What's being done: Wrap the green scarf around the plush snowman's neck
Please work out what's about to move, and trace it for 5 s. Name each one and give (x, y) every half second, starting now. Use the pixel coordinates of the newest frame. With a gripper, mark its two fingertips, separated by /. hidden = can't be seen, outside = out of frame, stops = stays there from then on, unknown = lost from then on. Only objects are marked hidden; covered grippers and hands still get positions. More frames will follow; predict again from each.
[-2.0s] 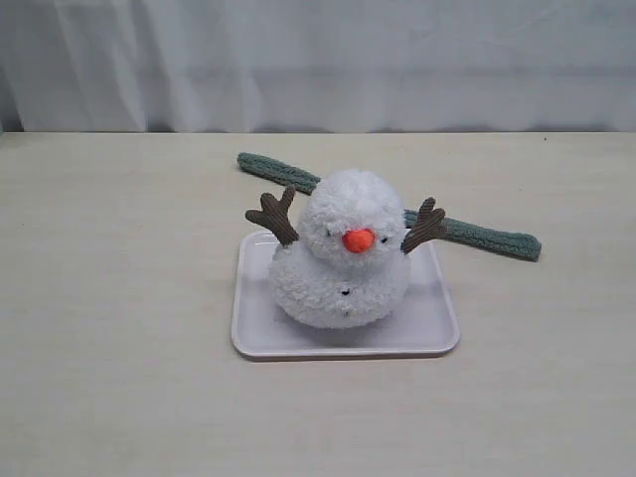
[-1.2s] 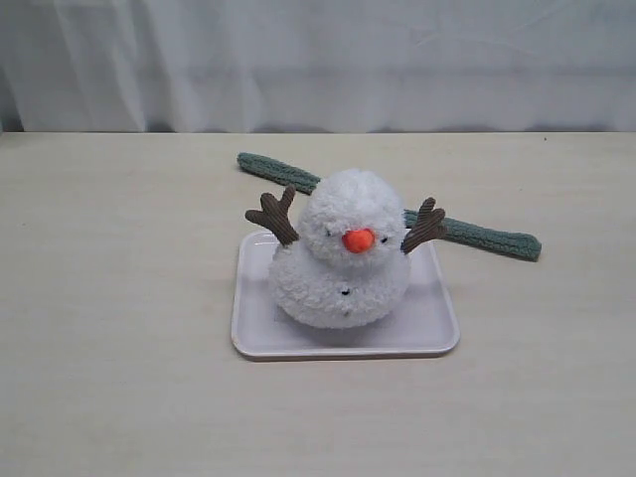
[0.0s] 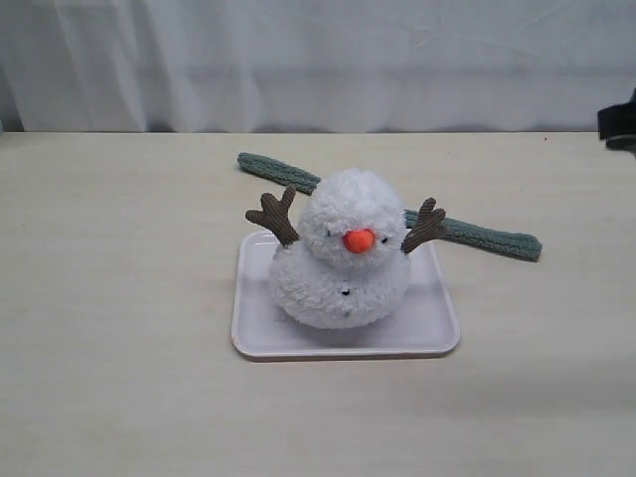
green fuzzy scarf: (390, 208) (390, 208) (390, 208) (390, 207) (397, 197) (417, 149) (418, 83) (391, 82) (340, 137) (288, 193) (295, 198)
robot's right gripper: (604, 140)/outside (509, 235)/(563, 210) (482, 248)/(516, 208) (475, 240)/(494, 210) (490, 217)/(492, 214) (514, 114)/(517, 112) outside outside (232, 56)/(236, 48) (301, 78)/(304, 72) (401, 30)/(404, 26)

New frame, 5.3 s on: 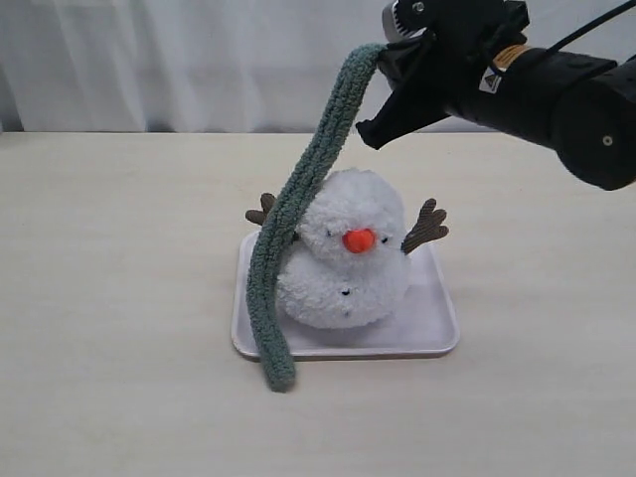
green fuzzy scarf: (308, 194) (306, 224) (331, 235) (343, 243) (342, 248) (339, 248) (333, 244) stops
robot's right gripper: (382, 62)/(385, 59) (381, 126)/(384, 124) (418, 181)/(421, 180) (434, 223)/(438, 221) (416, 262)/(419, 261) (410, 285)/(413, 284) (390, 313)/(441, 288) (402, 226)/(451, 203) outside outside (274, 17)/(279, 14)

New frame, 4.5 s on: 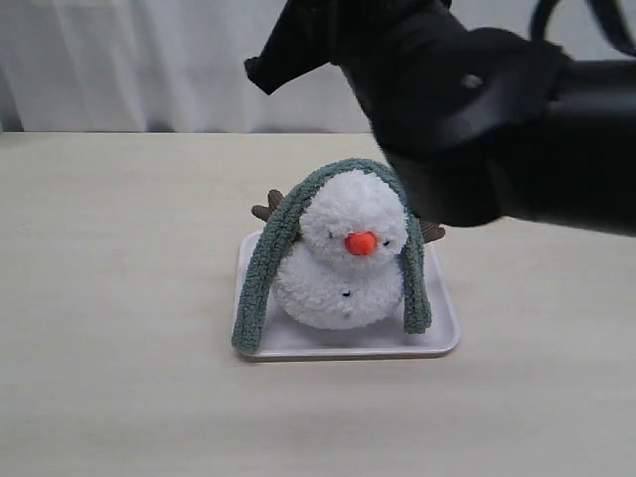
green fuzzy scarf: (333, 244) (333, 244) (333, 244) (333, 244) (333, 244) (331, 251) (327, 259) (331, 267) (334, 266) stops
white plush snowman: (345, 253) (345, 253) (345, 253) (345, 253) (345, 253) (345, 258) (345, 264) (354, 269) (356, 266) (356, 264) (356, 259)
white rectangular tray: (345, 295) (345, 295) (345, 295) (345, 295) (345, 295) (345, 295) (345, 295) (352, 305) (354, 307) (354, 307) (355, 302)
robot's right gripper: outside (274, 17)/(279, 14) (109, 113)/(113, 110) (303, 169)/(306, 166) (311, 171)/(314, 168) (309, 201)/(312, 199) (304, 226)/(306, 223) (313, 241)/(315, 238) (265, 217)/(296, 188) (211, 356)/(259, 324) (193, 355)/(259, 328)

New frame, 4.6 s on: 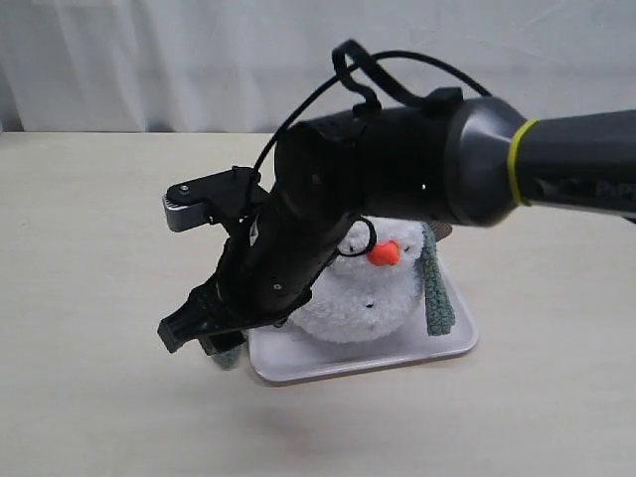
green fuzzy scarf: (335, 265) (334, 260) (333, 255) (333, 252) (333, 252) (334, 252) (345, 242) (346, 242) (347, 241) (360, 244) (381, 249)
white plush snowman: (356, 264) (357, 257) (357, 251) (358, 246) (358, 246) (359, 246) (376, 234) stops
white rectangular tray: (354, 307) (356, 301) (358, 295) (359, 291) (359, 291) (359, 291) (371, 277) stops
robot's right gripper: (206, 350)/(254, 322) (192, 355)/(257, 330) (188, 340)/(246, 320) (218, 345)/(229, 339) (207, 335)/(221, 325) (202, 318)/(258, 308) (196, 305)/(249, 299) (207, 288)/(236, 288) (224, 295)/(227, 294) (287, 289)/(290, 287) (384, 327)/(387, 324)

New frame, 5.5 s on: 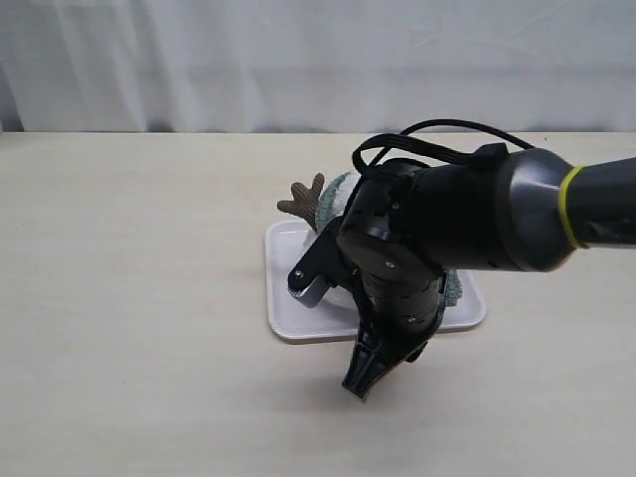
robot's right gripper: (401, 350)/(410, 334) (403, 344)/(430, 302) (314, 181)/(318, 178) (324, 166)/(328, 164) (329, 195)/(332, 193) (328, 215)/(332, 214) (332, 164)/(335, 163) (482, 226)/(533, 209) (430, 277)/(472, 261) (443, 286)/(448, 284) (452, 290)/(456, 288)

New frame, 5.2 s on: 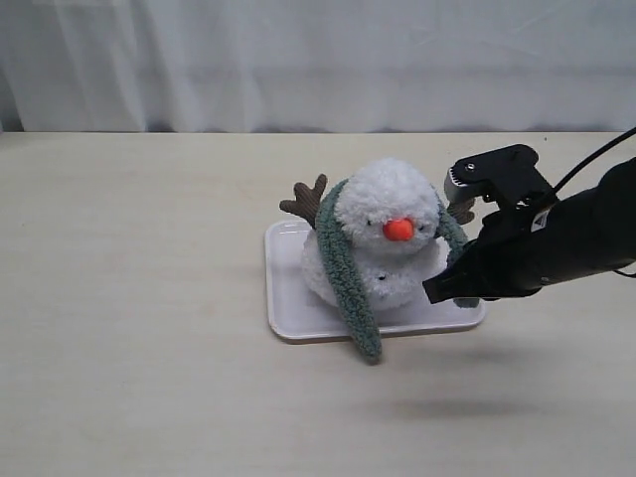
green fuzzy scarf: (389, 257) (396, 276) stops
white plush snowman: (377, 237) (390, 254) stops
white rectangular tray: (371, 277) (381, 291) (382, 293) stops
robot's right gripper: (456, 280)/(459, 279) (461, 345)/(464, 343) (462, 364)/(466, 363) (458, 363)/(462, 362) (440, 381)/(482, 362) (471, 307)/(520, 289) (552, 303)/(585, 302) (492, 307)/(518, 304) (435, 332)/(462, 320) (381, 373)/(427, 352) (346, 378)/(404, 347)

